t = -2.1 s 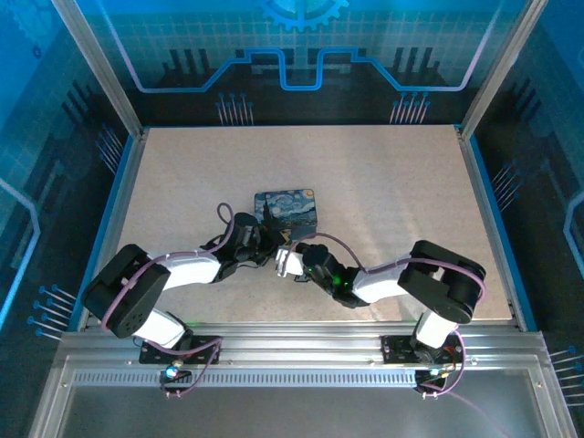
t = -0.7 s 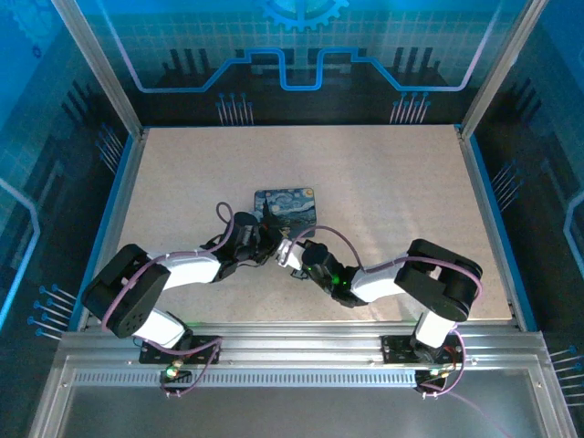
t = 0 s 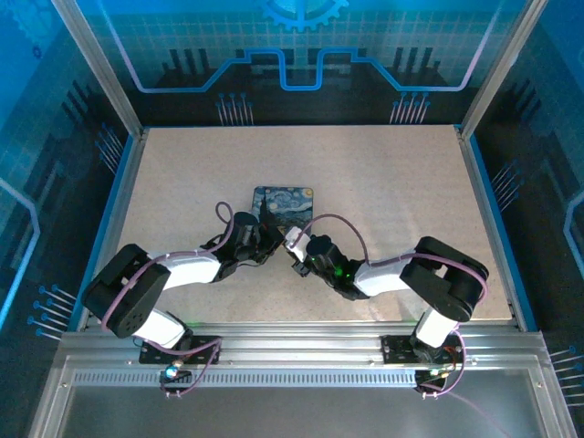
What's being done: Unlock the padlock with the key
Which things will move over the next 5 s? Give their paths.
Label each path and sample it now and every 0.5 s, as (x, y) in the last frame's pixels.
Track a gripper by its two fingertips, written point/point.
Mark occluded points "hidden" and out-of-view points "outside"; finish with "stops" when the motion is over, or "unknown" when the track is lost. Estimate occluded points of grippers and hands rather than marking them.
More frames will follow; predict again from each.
small silver key: hidden hidden hidden hidden (301, 244) (299, 246) (298, 247) (294, 249) (290, 251) stops
robot's left gripper: (284, 239)/(284, 238) (283, 242)/(286, 237) (274, 240)/(284, 231) (251, 230)/(267, 219) (240, 224)/(257, 212) (250, 214)/(266, 204) (257, 214)/(268, 207) (258, 213)/(268, 207) (258, 214)/(268, 207) (257, 219)/(267, 212) (259, 227)/(270, 220)
robot's right gripper: (291, 244)/(292, 244) (294, 244)/(294, 244) (299, 246)/(299, 246) (302, 246)/(302, 245) (301, 246)/(302, 245) (300, 247)/(301, 247) (300, 250)/(300, 250) (299, 250)/(301, 250) (299, 243)/(307, 243) (297, 231)/(310, 229) (298, 223)/(312, 220)

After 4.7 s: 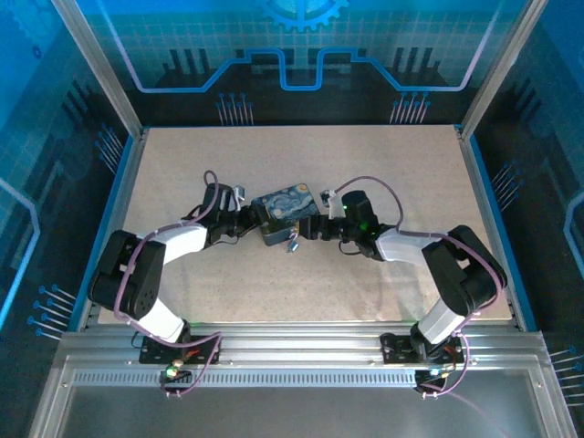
small blue padlock: (293, 244) (295, 242) (296, 242) (295, 242) (294, 243) (294, 243) (296, 243) (297, 242) (298, 240) (303, 239) (313, 242)
small silver key: (289, 251) (289, 247) (289, 247) (289, 247) (289, 248) (289, 249) (289, 248) (290, 246) (292, 245) (296, 243) (306, 247)
robot's left gripper: (257, 224)/(268, 217) (260, 227)/(270, 220) (261, 228)/(272, 221) (262, 229)/(273, 222) (261, 229)/(272, 222) (261, 229)/(273, 222) (260, 229)/(271, 222) (260, 230)/(271, 223) (260, 230)/(271, 223) (254, 231)/(270, 222) (236, 211)/(258, 202)
robot's right gripper: (298, 225)/(311, 224) (301, 230)/(314, 226) (300, 238)/(310, 234) (296, 239)/(306, 236) (294, 238)/(301, 235) (296, 238)/(300, 236) (298, 238)/(299, 238) (300, 238)/(300, 238) (305, 236)/(305, 236) (309, 234)/(310, 234) (319, 238)/(319, 238)

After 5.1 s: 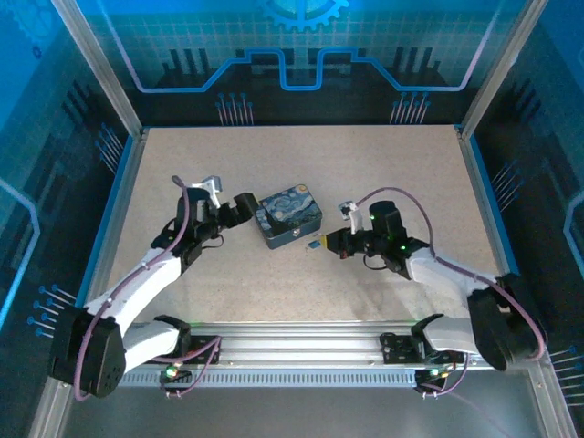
small blue padlock: (315, 243) (328, 258) (333, 275) (333, 283) stops
small silver key: (308, 248) (321, 264) (326, 281) (326, 289) stops
robot's left gripper: (230, 209)/(254, 200) (225, 208)/(249, 199) (225, 208)/(249, 199) (225, 209)/(250, 201) (226, 210)/(250, 202) (226, 211)/(250, 202) (224, 212)/(249, 203) (220, 212)/(243, 201) (217, 215)/(240, 204) stops
robot's right gripper: (322, 239)/(323, 239) (339, 255)/(340, 255) (343, 274)/(343, 274) (338, 278)/(338, 278) (336, 277)/(336, 277) (333, 278)/(337, 278) (333, 269)/(341, 269) (343, 243)/(358, 239) (361, 222)/(389, 218) (376, 210)/(407, 207) (377, 206)/(407, 203)

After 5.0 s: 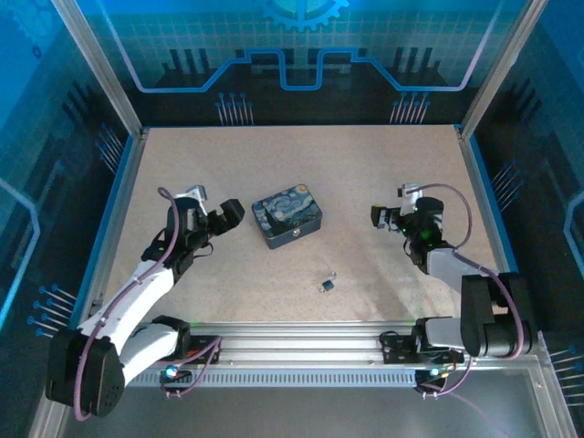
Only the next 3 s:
robot's left gripper: (214, 218)/(238, 206) (211, 218)/(237, 206) (192, 208)/(223, 202) (177, 209)/(209, 205) (183, 206)/(214, 203) (192, 209)/(221, 209) (193, 203)/(222, 203)

